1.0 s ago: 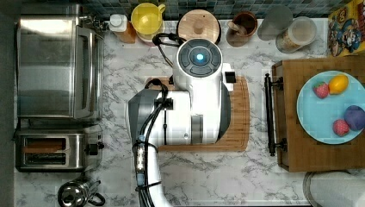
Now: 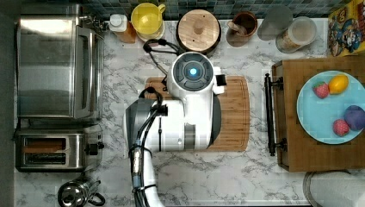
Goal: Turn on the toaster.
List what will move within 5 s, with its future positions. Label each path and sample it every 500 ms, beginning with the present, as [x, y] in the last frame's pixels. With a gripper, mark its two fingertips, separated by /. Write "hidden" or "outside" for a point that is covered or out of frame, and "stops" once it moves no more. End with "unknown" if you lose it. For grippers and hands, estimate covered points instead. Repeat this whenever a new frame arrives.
gripper: [183, 98]/[179, 95] [156, 113]/[151, 111] [125, 129]/[120, 127] [101, 140]/[96, 140] [102, 146]/[96, 146] [98, 157]/[93, 157] [92, 158]/[86, 159] [95, 154]/[90, 154] [100, 153]/[95, 152] [101, 150]/[96, 150] [103, 146]/[98, 145]

